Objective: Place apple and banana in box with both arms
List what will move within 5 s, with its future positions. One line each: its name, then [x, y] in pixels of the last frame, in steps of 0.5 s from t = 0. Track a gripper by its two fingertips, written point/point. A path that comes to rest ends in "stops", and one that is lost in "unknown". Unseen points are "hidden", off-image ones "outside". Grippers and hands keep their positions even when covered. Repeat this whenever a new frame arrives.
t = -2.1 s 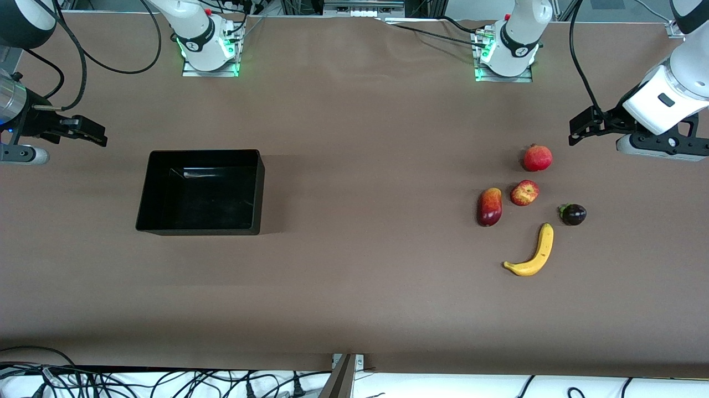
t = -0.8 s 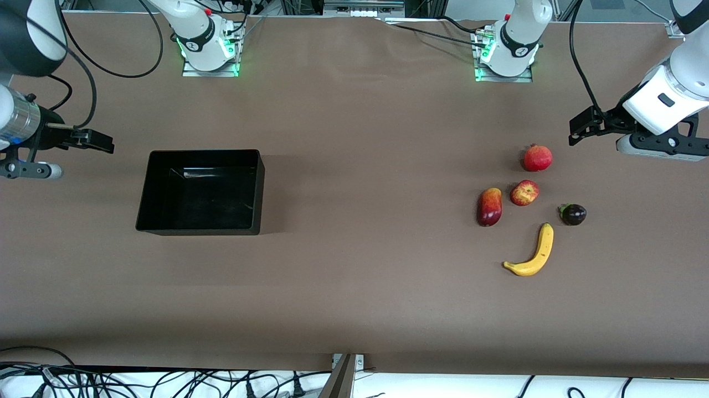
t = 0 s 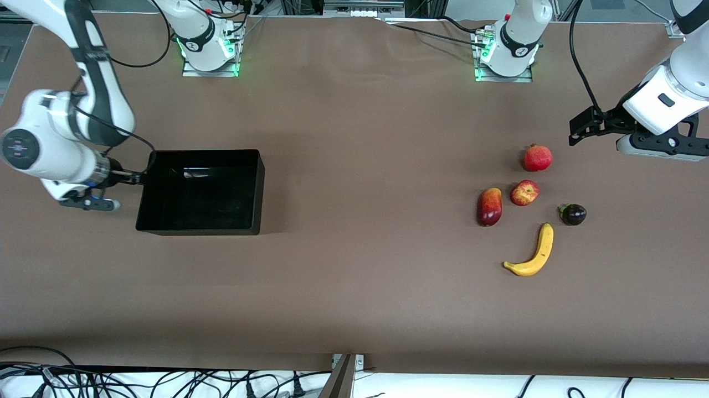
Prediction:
black box: [201, 192] [201, 192] [224, 193] [312, 178] [390, 174] [415, 179] stops
robot's left gripper: [572, 142]/[614, 147] [572, 142]/[614, 147] [572, 142]/[614, 147] [571, 142]/[613, 147] [571, 142]/[613, 147] [571, 142]/[613, 147] [571, 142]/[614, 147] [579, 145]/[623, 149] [556, 150]/[598, 156] [538, 181]/[571, 188] [524, 180]/[551, 194]
robot's right gripper: [119, 178]/[150, 182] [145, 182]/[160, 184] [167, 177]/[169, 177] [255, 156]/[257, 156] [338, 157]/[340, 157] [354, 171]/[366, 171] [254, 171]/[290, 172] [142, 174]/[184, 178] [76, 153]/[118, 155] [61, 149]/[102, 152] [63, 146]/[104, 150]

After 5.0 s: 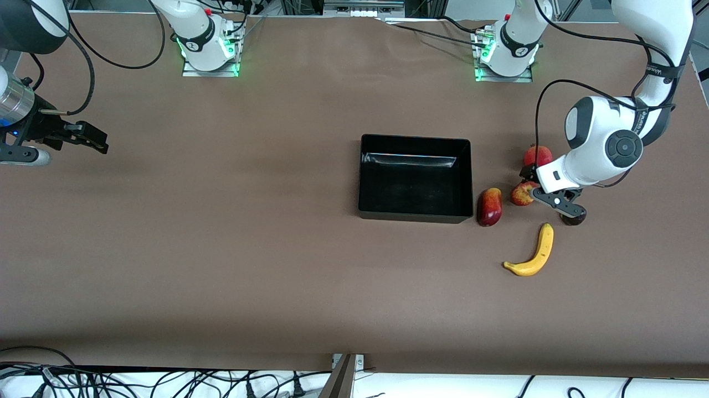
red-yellow apple: [525, 192] [525, 192] [525, 192] [526, 192] [492, 175] hidden hidden hidden hidden [382, 172] [382, 172]
robot's left gripper: [524, 180]/[551, 194] [516, 178]/[542, 191] [513, 182]/[538, 195] [516, 187]/[534, 196] [490, 166]/[510, 177] [413, 141]/[434, 149] [381, 163]/[400, 170] [378, 165]/[397, 171] [376, 168]/[404, 177] [458, 181]/[490, 187] [513, 204]/[541, 218]
robot's right gripper: [63, 147]/[104, 150] [68, 144]/[109, 147] [75, 147]/[114, 150] stops

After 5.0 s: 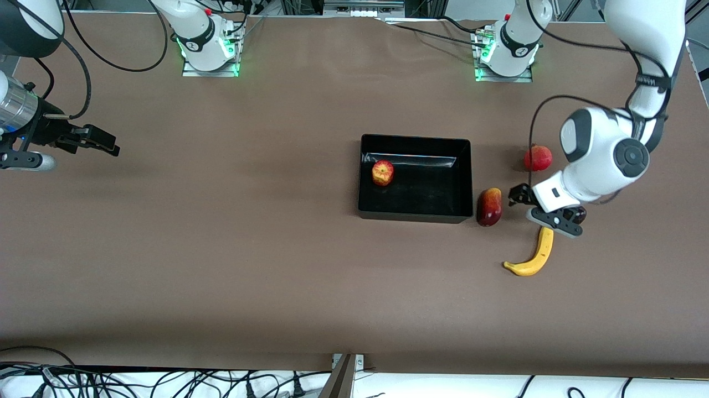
yellow banana: [535, 253] [535, 253] [535, 253] [533, 251] [531, 249] [508, 226] [485, 202] [459, 187] [440, 186] stops
robot's left gripper: [511, 203]/[540, 216] [521, 216]/[546, 234] [530, 232]/[555, 251] [527, 238]/[552, 256] [530, 245]/[543, 255] [535, 249]/[544, 256] [519, 210]/[529, 217] [454, 180]/[464, 185] [439, 184]/[448, 189] [441, 184]/[450, 189] [439, 183]/[465, 197]

